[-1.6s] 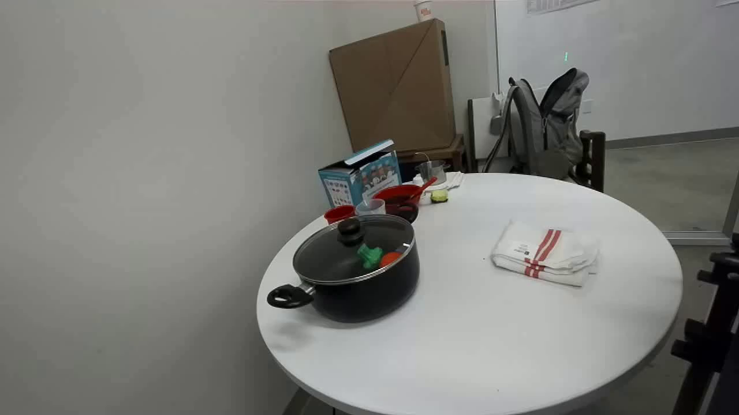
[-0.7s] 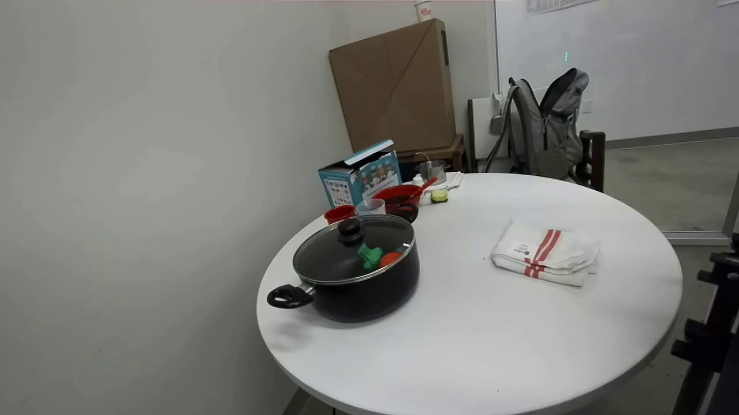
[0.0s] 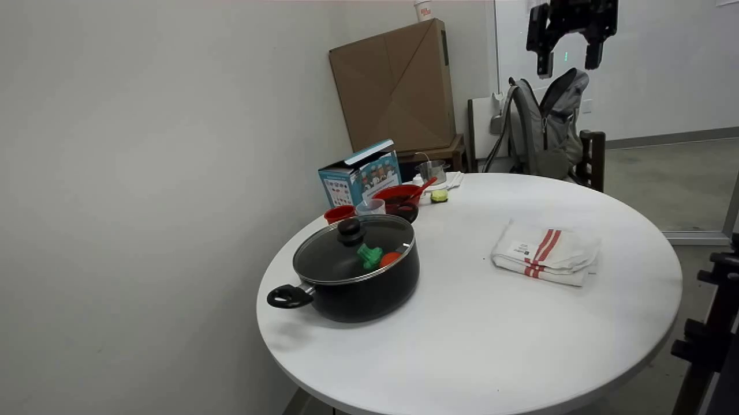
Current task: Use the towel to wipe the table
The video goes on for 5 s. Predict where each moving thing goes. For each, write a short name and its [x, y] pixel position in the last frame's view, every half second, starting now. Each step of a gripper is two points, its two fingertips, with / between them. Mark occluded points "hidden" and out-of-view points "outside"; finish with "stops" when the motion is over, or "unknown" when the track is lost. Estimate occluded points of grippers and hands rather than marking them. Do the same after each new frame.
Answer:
white towel with red stripes: [545, 254] [545, 254] [545, 254] [545, 254] [545, 254] [547, 253] [565, 232] [572, 220] [548, 225] [508, 237] [513, 237]
gripper: [589, 69]/[546, 78] [573, 126]/[532, 138] [568, 168]/[528, 180] [550, 199]/[512, 209] [554, 230]/[517, 241] [549, 244]/[530, 250] [559, 225]/[555, 226] [576, 198]/[572, 199] [551, 224]/[547, 225] [501, 231]/[497, 232] [505, 227]/[501, 228]

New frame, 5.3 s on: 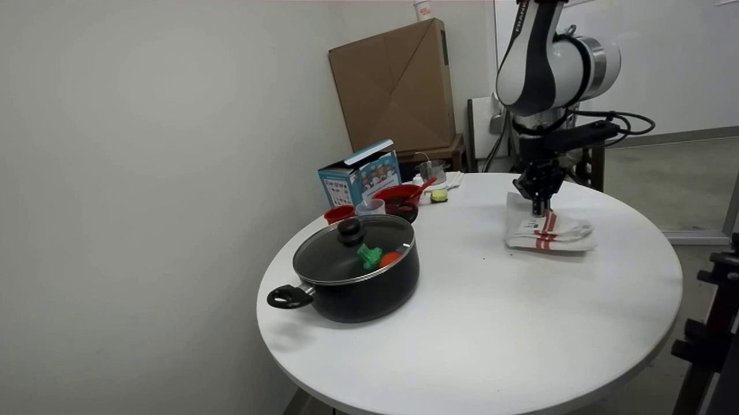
white towel with red stripes: [547, 227] [560, 232] [559, 239] [543, 249] [536, 254] [524, 270] [511, 289] [499, 307] [483, 350] [476, 396] [481, 340]
gripper: [542, 216]/[538, 217] [560, 230]/[557, 232] [550, 234]/[547, 236] [534, 246]/[531, 248] [529, 251]/[526, 253] [528, 251]/[525, 253] [512, 262]/[509, 264] [482, 301]/[480, 305] [462, 346]/[461, 352] [451, 397]/[452, 404] [460, 328]/[460, 333]

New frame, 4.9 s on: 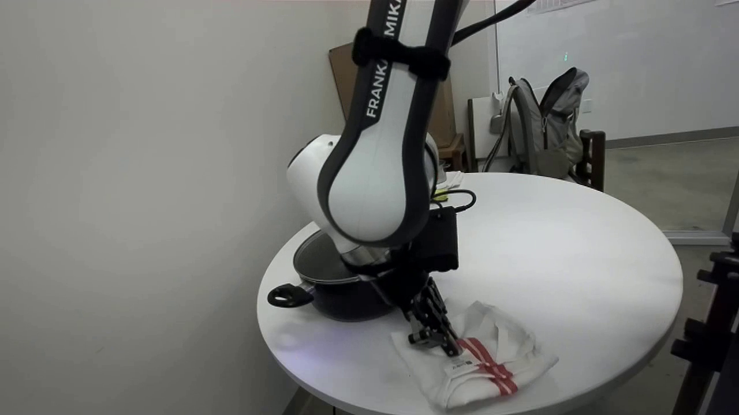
white towel with red stripes: [476, 356] [497, 298] [535, 264] [558, 257] [581, 249] [578, 244] [523, 242] [494, 241] stops
gripper: [455, 349]/[455, 354] [479, 293]/[479, 297] [520, 260]/[518, 263] [590, 237]/[587, 240] [623, 236]/[619, 238] [550, 235]/[548, 238] [493, 220]/[489, 224] [493, 218]/[477, 233] [506, 237]/[485, 261] [519, 206]/[494, 229] [512, 161]/[484, 182]

